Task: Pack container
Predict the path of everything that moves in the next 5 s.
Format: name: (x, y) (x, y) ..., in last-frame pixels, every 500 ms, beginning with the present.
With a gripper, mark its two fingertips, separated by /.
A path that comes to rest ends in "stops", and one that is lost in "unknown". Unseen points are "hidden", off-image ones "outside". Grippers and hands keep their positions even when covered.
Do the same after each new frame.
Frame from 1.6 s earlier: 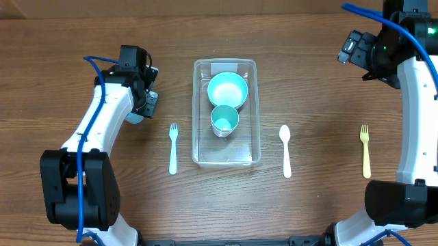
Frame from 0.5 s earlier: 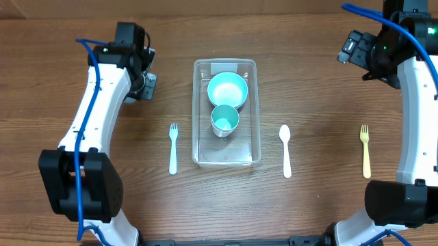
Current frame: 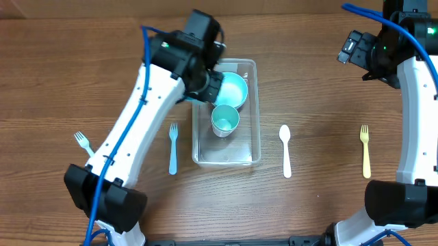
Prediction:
blue cup: (197, 92) (207, 101) (217, 110) (225, 117) stops
robot's left gripper: (208, 92)/(208, 92) (240, 116)/(240, 116) (235, 113)/(235, 113) (229, 113)/(236, 116) (211, 107)/(222, 109) (204, 114)/(211, 114) (136, 116)/(148, 111) (155, 153)/(165, 149) (165, 138)/(179, 135) (162, 133)/(179, 131) (165, 137)/(171, 137)

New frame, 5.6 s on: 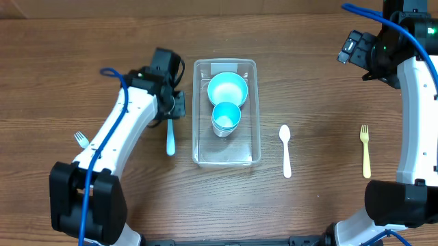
light blue fork: (170, 127) (193, 117) (204, 120) stops
pale teal fork: (91, 153) (91, 153) (91, 153) (91, 153) (91, 153) (91, 153) (91, 153) (93, 145) (101, 131) (179, 88) (203, 104)
robot's left gripper: (166, 111)/(172, 110) (194, 97)/(202, 97) (192, 95)/(204, 95) (98, 121)/(109, 113) (84, 168)/(93, 158) (81, 159)/(95, 144) (83, 156)/(93, 144) (89, 152)/(92, 149) (95, 130)/(97, 128) (182, 84)/(186, 83) (187, 91)/(203, 88)

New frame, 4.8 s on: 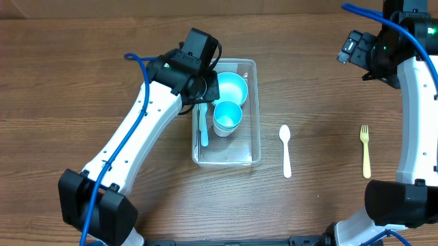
white spoon: (286, 150) (286, 150) (286, 150) (286, 150) (286, 150) (286, 150) (286, 150) (286, 150) (287, 150) (293, 153) (300, 155)
robot's left gripper: (199, 92)/(207, 91) (124, 100)/(156, 84) (115, 101)/(147, 85) stops
robot's right gripper: (345, 58)/(383, 75) (345, 58)/(383, 75) (344, 69)/(382, 85) (318, 124)/(356, 135) (280, 146)/(311, 152) (273, 144)/(301, 149) (279, 143)/(279, 143) (275, 143)/(275, 143) (275, 149)/(275, 149) (283, 150)/(283, 150) (301, 148)/(301, 148)

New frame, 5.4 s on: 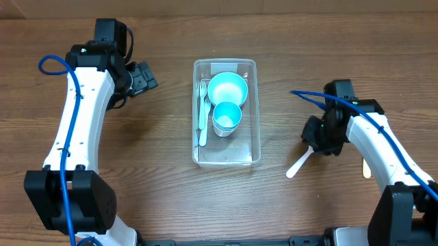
white spoon: (305, 156) (305, 156) (305, 156) (305, 156) (307, 120) (269, 119) (239, 135) (233, 138) stops
robot's right gripper: (305, 143)/(313, 148) (309, 156)/(316, 163) (302, 154)/(310, 162) (305, 158)/(306, 158) (310, 115)/(312, 115) (265, 112)/(270, 113) (257, 115)/(264, 115) (333, 113)/(365, 132) (358, 113)/(392, 132) (362, 127)/(395, 143) (348, 140)/(378, 156)

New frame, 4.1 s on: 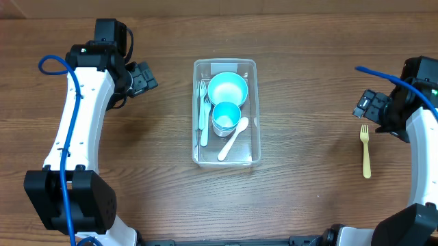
yellow fork: (365, 151) (364, 151) (362, 151) (361, 151) (351, 149) (350, 150) (350, 150) (351, 149) (351, 148) (344, 139) (326, 118)
robot's right gripper: (359, 112)/(394, 129) (361, 130)/(393, 146) (344, 140)/(373, 156) (339, 140)/(363, 155) (340, 144)/(353, 152) (338, 134)/(356, 143) (344, 145)/(365, 153) (342, 146)/(364, 151) (346, 144)/(353, 146) (347, 143)/(350, 144) (338, 116)/(340, 116)

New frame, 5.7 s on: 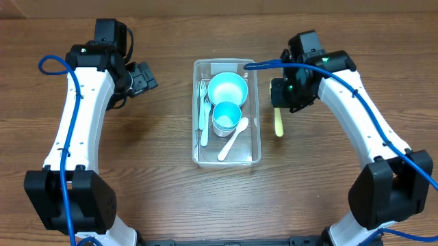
yellow fork: (276, 107) (253, 113) (249, 128) (248, 132) stops
robot's right gripper: (272, 102)/(274, 102) (249, 106)/(251, 106) (235, 108)/(266, 105) (307, 78)/(341, 87) (314, 77)/(349, 88) (333, 63)/(372, 73) (404, 146)/outside (326, 133)/(366, 126) (320, 132)/(356, 130) (316, 135)/(350, 135) (313, 137)/(347, 138)

